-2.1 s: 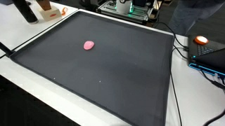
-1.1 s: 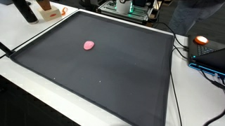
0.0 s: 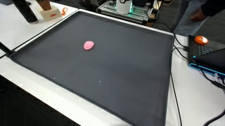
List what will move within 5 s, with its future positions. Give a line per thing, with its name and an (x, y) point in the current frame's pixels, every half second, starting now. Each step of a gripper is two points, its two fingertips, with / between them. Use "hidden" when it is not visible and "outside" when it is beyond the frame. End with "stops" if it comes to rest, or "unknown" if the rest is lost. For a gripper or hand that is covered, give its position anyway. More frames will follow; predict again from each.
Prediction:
white dough scraper with markers: hidden hidden hidden hidden hidden hidden hidden hidden (96, 25) (99, 31) (101, 40)
gripper: outside outside outside outside outside outside outside outside (94, 17)/(95, 17) (100, 29)/(101, 30) (101, 38)/(102, 38)

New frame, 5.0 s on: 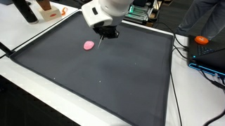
white dough scraper with markers: (101, 40) (97, 43) (94, 43) (87, 41) (76, 32) (71, 27) (66, 22) (68, 22) (72, 23) (74, 23) (74, 22)
gripper: (101, 38)/(102, 38) (97, 41)/(98, 41) (94, 41)/(95, 41) (88, 39)/(89, 39) (76, 33)/(76, 34) (64, 26)/(64, 27) (63, 22)/(63, 22) (68, 23)/(68, 23) (72, 24)/(72, 24) (74, 24)/(75, 24) (73, 22)/(74, 22)

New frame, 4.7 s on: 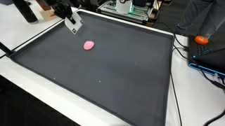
white dough scraper with markers: (74, 22) (75, 21) (83, 20) (92, 14) (95, 9) (92, 14) (87, 29) (87, 33) (88, 37) (89, 39) (91, 41)
gripper: (74, 24)/(74, 23) (74, 21)/(75, 21) (81, 18)/(82, 18) (90, 14)/(91, 14) (94, 10)/(95, 9) (91, 13)/(91, 12) (84, 29)/(84, 28) (85, 34)/(85, 34) (87, 37)/(88, 36) (87, 38)/(88, 38) (89, 40)/(89, 39)

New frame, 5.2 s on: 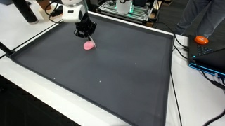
pink dough: (89, 45) (89, 45) (88, 45) (85, 44) (83, 42) stops
white dough scraper with markers: (92, 41) (92, 42) (90, 41) (84, 38) (79, 35) (77, 32) (76, 26) (83, 29) (90, 38) (91, 44) (90, 46)
gripper: (90, 40)/(90, 40) (91, 41)/(91, 41) (88, 40)/(88, 40) (82, 36)/(82, 36) (77, 33)/(77, 33) (75, 30)/(76, 30) (73, 24)/(73, 23) (82, 27)/(83, 27) (90, 36)/(90, 36) (91, 42)/(91, 42) (91, 45)/(91, 45)

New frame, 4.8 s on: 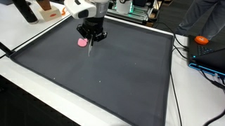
white dough scraper with markers: (90, 46) (89, 46) (84, 43) (78, 39) (69, 32) (62, 30) (57, 29) (55, 28) (57, 29) (59, 30) (60, 31)
gripper: (91, 44)/(91, 45) (89, 45)/(90, 45) (84, 41)/(84, 41) (78, 37)/(78, 37) (69, 33)/(70, 33) (61, 31)/(62, 32) (57, 30)/(57, 30) (54, 29)/(55, 29) (57, 30)/(57, 30) (59, 31)/(59, 31) (59, 32)/(60, 32)

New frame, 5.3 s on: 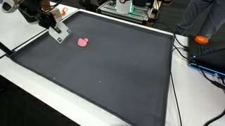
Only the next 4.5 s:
white dough scraper with markers: (60, 32) (61, 32) (62, 33) (64, 32) (67, 27) (68, 19) (69, 16) (71, 17) (77, 24) (81, 29)
gripper: (60, 33)/(60, 33) (61, 33)/(62, 33) (62, 34)/(63, 33) (64, 34)/(64, 34) (67, 28)/(67, 28) (68, 20)/(68, 20) (69, 16)/(69, 16) (69, 17)/(70, 17) (77, 24)/(78, 24) (80, 29)/(81, 29)

